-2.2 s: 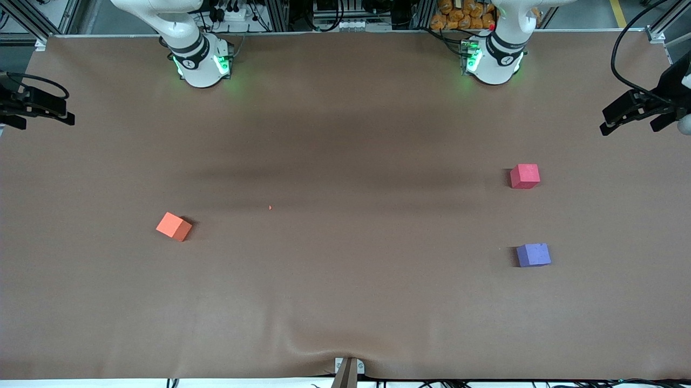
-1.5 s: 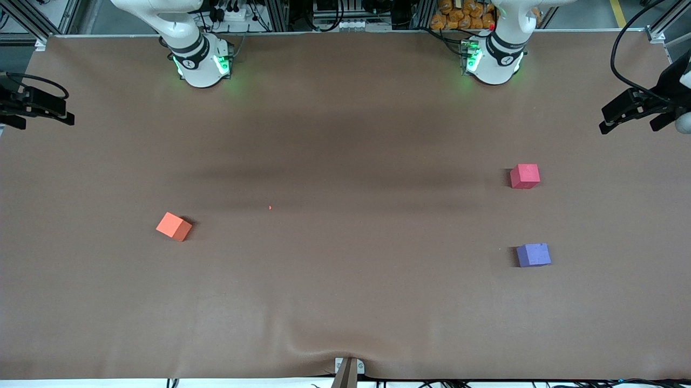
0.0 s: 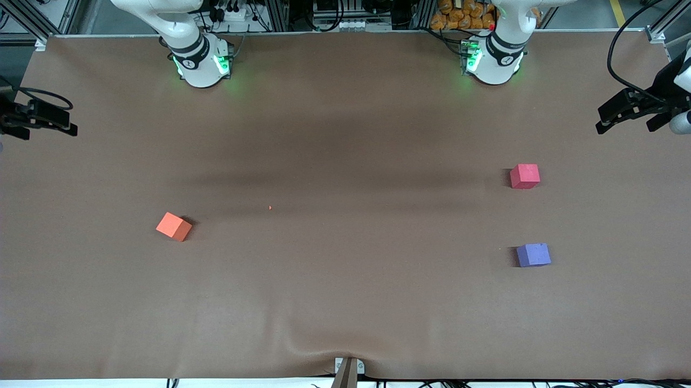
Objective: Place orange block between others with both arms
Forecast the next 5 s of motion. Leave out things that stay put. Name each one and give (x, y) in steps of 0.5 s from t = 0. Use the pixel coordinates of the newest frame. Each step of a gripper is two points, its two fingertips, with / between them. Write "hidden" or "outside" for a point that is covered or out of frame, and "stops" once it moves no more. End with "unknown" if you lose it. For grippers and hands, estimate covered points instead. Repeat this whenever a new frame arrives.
orange block: (174, 226) (174, 226) (174, 226) (174, 226) (174, 226) (176, 226) (178, 225) (180, 226) (183, 227) (189, 227) (252, 217)
robot's right gripper: (30, 135)/(75, 131) (52, 170)/(93, 167) (94, 218)/(129, 216) (131, 231)/(161, 224) (152, 239)/(177, 223) (168, 233)/(189, 214) (171, 233)/(190, 213) (173, 233)/(191, 212) (177, 231)/(188, 217) (184, 238)/(194, 226) (246, 228)/(258, 221)

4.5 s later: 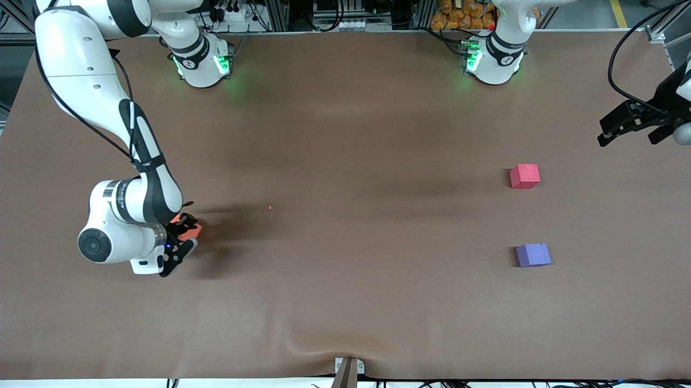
orange block: (185, 227) (247, 217) (312, 208) (378, 199) (402, 202) stops
robot's left gripper: (602, 143)/(648, 140) (601, 143)/(648, 140) (601, 143)/(648, 140) (601, 143)/(648, 140) (601, 143)/(648, 140) (570, 148)/(615, 146) (506, 167)/(545, 166) (448, 169)/(485, 169) (391, 191)/(423, 193) (382, 196)/(411, 200) (387, 196)/(415, 199)
robot's right gripper: (182, 237)/(192, 225) (240, 230)/(253, 222) (309, 208)/(323, 205) (354, 191)/(374, 192) (348, 196)/(374, 199) (293, 206)/(322, 208) (230, 192)/(260, 195) (151, 178)/(186, 180) (105, 153)/(144, 152) (75, 138)/(118, 135) (35, 138)/(80, 133)

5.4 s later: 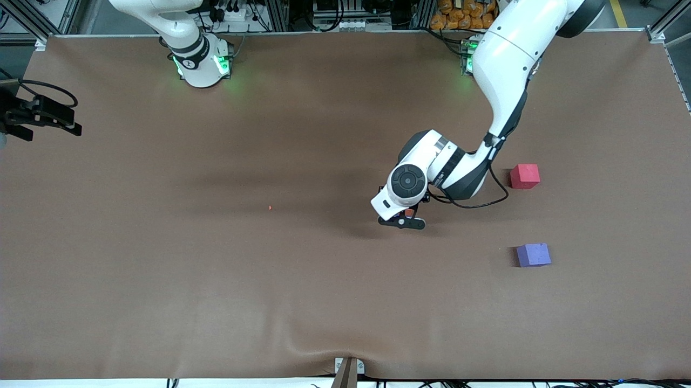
orange block: (402, 202) (402, 202) hidden hidden (492, 209) (522, 208) (531, 208) (531, 211) stops
robot's left gripper: (390, 196)/(415, 198) (389, 199)/(411, 201) (393, 203)/(411, 204) (430, 213)/(448, 212) (488, 207)/(508, 205) (511, 206)/(528, 203) (525, 208)/(543, 205) (524, 211)/(541, 209) (522, 211)/(539, 210) (517, 218)/(545, 216) (531, 222)/(565, 221)

